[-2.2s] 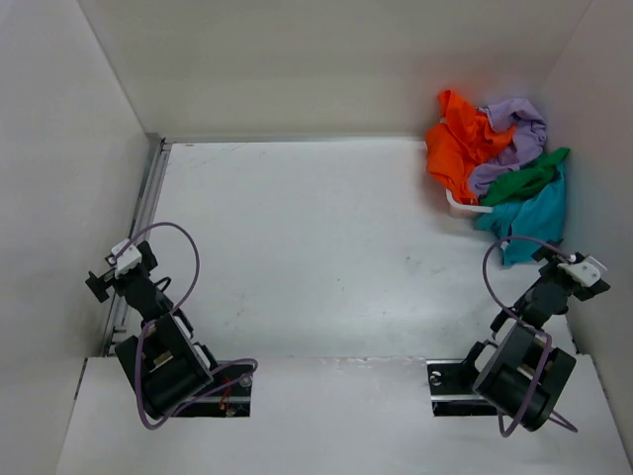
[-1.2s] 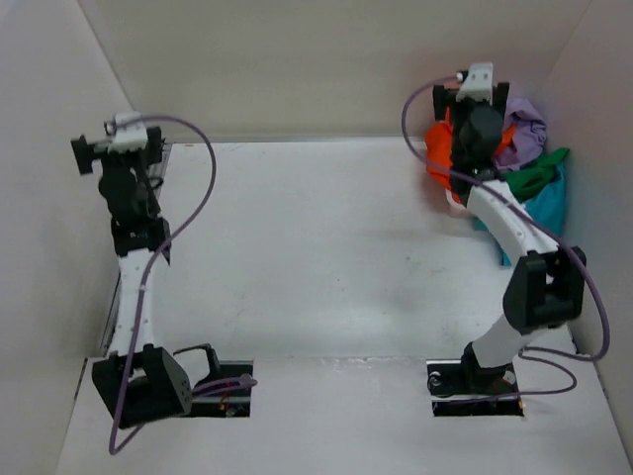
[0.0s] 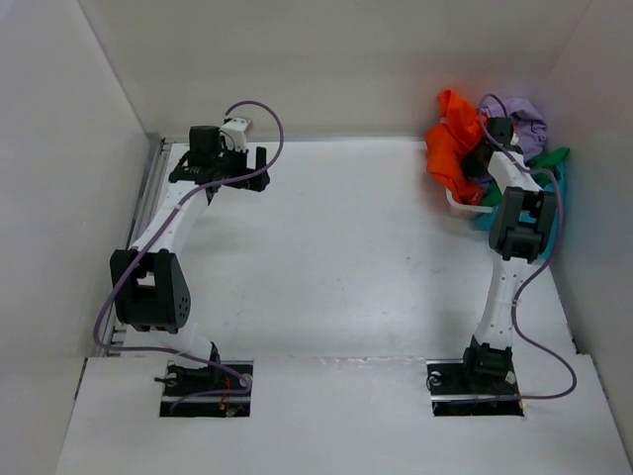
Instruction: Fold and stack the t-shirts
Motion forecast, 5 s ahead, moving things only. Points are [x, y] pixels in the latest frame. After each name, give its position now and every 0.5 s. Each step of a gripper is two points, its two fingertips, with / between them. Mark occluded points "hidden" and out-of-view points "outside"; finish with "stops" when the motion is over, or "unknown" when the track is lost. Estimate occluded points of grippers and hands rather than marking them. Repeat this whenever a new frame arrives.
orange t-shirt: [462, 145] [465, 145] [468, 146] [462, 157] [453, 164] [451, 138] [418, 116] [318, 215] [305, 270] stops
robot's left gripper: [239, 173]/[269, 179] [242, 173]/[272, 179] [239, 165]/[271, 173] [241, 175]/[272, 185] [244, 176]/[275, 187] [244, 178]/[275, 188] [225, 174]/[257, 182] [162, 148]/[199, 149] [216, 207]/[243, 223] [226, 268]/[243, 294] [231, 277]/[238, 291]
robot's right gripper: [463, 167]/[465, 169] [496, 133]/[496, 133] [522, 109]/[522, 109] [477, 138]/[499, 150] [456, 198]/[470, 204] [469, 184]/[469, 184] [463, 21]/[463, 21] [364, 79]/[366, 79] [373, 183]/[394, 184] [360, 244]/[378, 248] [356, 249]/[372, 255]

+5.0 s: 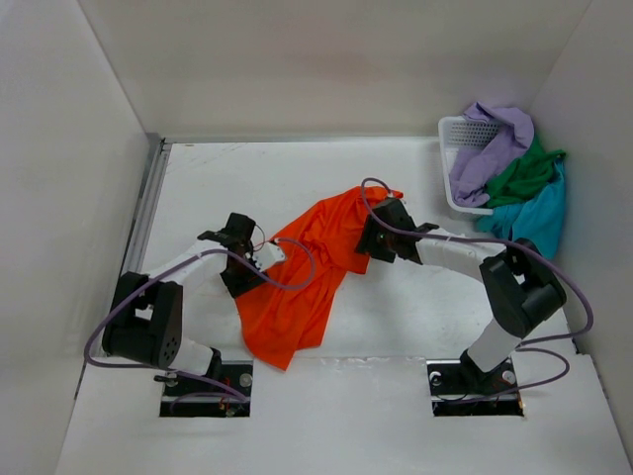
orange t-shirt: [305, 270] [305, 269] [310, 235] [316, 199] [316, 190] [313, 219] [313, 225] [313, 223] [313, 221] [313, 217] [313, 213]
robot's left gripper: [231, 277]/[238, 292] [238, 280]/[238, 281] [181, 180]/[181, 180] [124, 104]/[124, 105] [150, 106]/[151, 107] [203, 156]/[206, 157] [192, 167]/[212, 186] [203, 261]/[214, 284] [209, 261]/[209, 262] [214, 239]/[215, 240] [216, 241]/[217, 242]
robot's right gripper: [356, 249]/[372, 254] [356, 260]/[357, 260] [414, 155]/[414, 155] [498, 115]/[498, 115] [457, 83]/[457, 83] [389, 123]/[394, 124] [398, 153]/[419, 160] [390, 269]/[411, 276] [393, 276]/[393, 276] [358, 220]/[364, 222] [395, 243]/[401, 245]

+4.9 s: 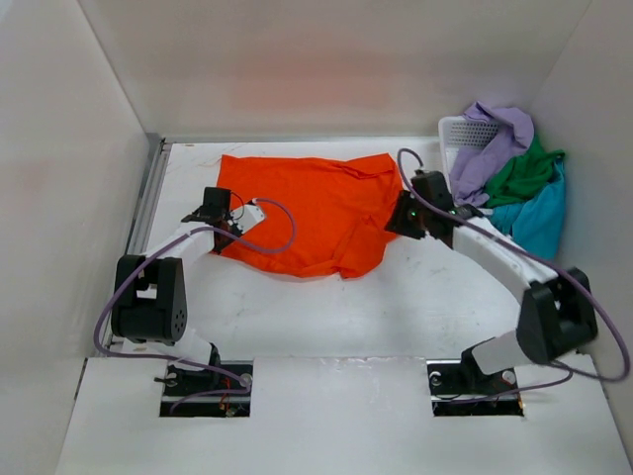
orange t-shirt: [313, 213] [313, 213] [313, 218] [312, 230] [309, 235] [309, 231] [309, 229] [309, 229] [308, 226] [308, 223] [307, 212]
robot's left gripper: [216, 241]/[217, 242] [218, 242]/[219, 243] [216, 245]/[218, 247] [207, 265]/[208, 265] [208, 277]/[209, 278] [195, 241]/[206, 253] [206, 265]/[212, 276] [209, 275]/[211, 279] [203, 267]/[203, 267] [204, 254]/[204, 254] [209, 254]/[209, 254]
robot's right gripper: [385, 227]/[395, 230] [381, 255]/[392, 258] [375, 254]/[376, 255] [389, 293]/[389, 293] [391, 276]/[391, 276] [386, 246]/[386, 246] [380, 243]/[380, 243] [380, 243]/[380, 243] [389, 253]/[389, 253] [396, 239]/[396, 239] [392, 226]/[392, 226]

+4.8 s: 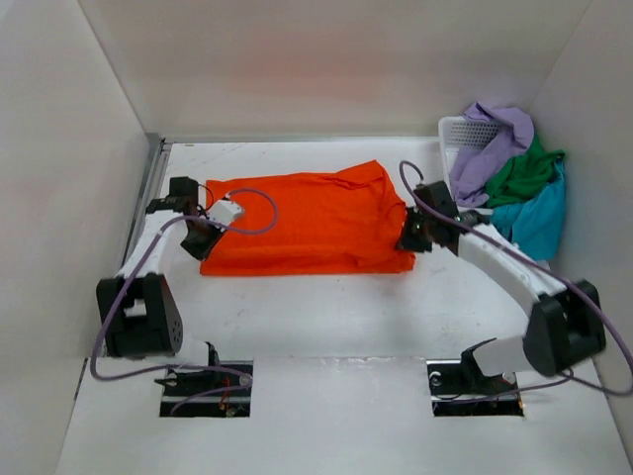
orange t-shirt: [308, 223] [305, 194] [308, 159] [323, 201] [328, 221] [328, 222] [326, 218] [326, 213] [327, 209] stops
robot's left gripper: [205, 258]/[205, 258] [208, 202]/[208, 202] [182, 129]/[182, 129] [202, 269]/[202, 269] [208, 257]/[217, 270] [212, 265]/[219, 280] [212, 274]/[212, 274] [218, 231]/[218, 231] [222, 223]/[222, 223] [206, 218]/[215, 228] [199, 212]/[215, 223]
robot's right gripper: [396, 252]/[396, 252] [381, 197]/[381, 197] [420, 126]/[420, 126] [380, 281]/[380, 281] [378, 279]/[378, 279] [379, 281]/[379, 281] [387, 278]/[387, 278] [399, 236]/[399, 236] [396, 225]/[396, 225] [389, 215]/[399, 217] [403, 235]/[422, 242]

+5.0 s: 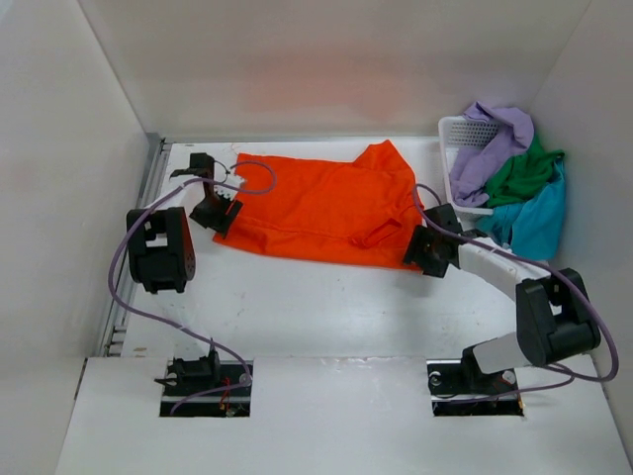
orange t-shirt: [327, 208] [324, 210] [313, 234] [311, 239] [311, 239] [311, 239] [311, 239] [311, 239] [310, 240] [308, 245] [306, 252]
robot's left gripper: [210, 228]/[224, 236] [223, 238]/[223, 238] [194, 276]/[199, 277] [185, 213]/[203, 226] [349, 259]/[350, 281] [351, 277]/[351, 281] [344, 266]/[345, 267] [326, 246]/[332, 255] [221, 247]/[235, 261] [179, 271]/[194, 280] [195, 285]/[195, 285]
robot's right gripper: [403, 263]/[423, 272] [412, 265]/[412, 265] [409, 285]/[410, 286] [409, 290]/[420, 298] [406, 284]/[418, 293] [403, 290]/[414, 299] [407, 296]/[409, 297] [408, 300]/[411, 302] [404, 291]/[416, 299] [400, 295]/[409, 301] [405, 299]/[405, 299]

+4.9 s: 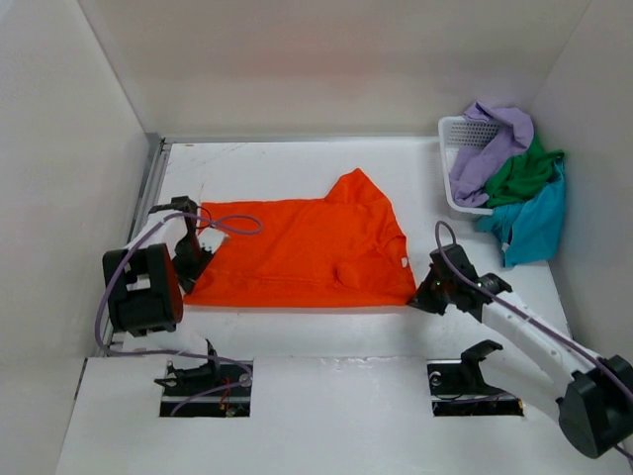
orange t-shirt: [306, 249] [310, 268] [310, 268] [310, 268] [310, 268] [310, 268] [307, 274] [303, 279] [301, 285] stops
robot's left gripper: [190, 292]/[190, 292] [181, 313]/[190, 319] [158, 229]/[176, 233] [196, 221]/[211, 221] [198, 218]/[213, 218] [209, 217]/[209, 217] [211, 223]/[211, 223] [199, 247]/[199, 247] [193, 230]/[193, 230] [197, 240]/[198, 241] [193, 257]/[194, 257]
robot's right gripper: [409, 302]/[409, 302] [407, 323]/[418, 330] [384, 222]/[398, 227] [360, 181]/[378, 184] [361, 188]/[364, 188] [365, 194]/[365, 194] [370, 206]/[370, 206] [382, 254]/[382, 254] [384, 266]/[384, 266] [383, 277]/[383, 277] [386, 289]/[386, 289]

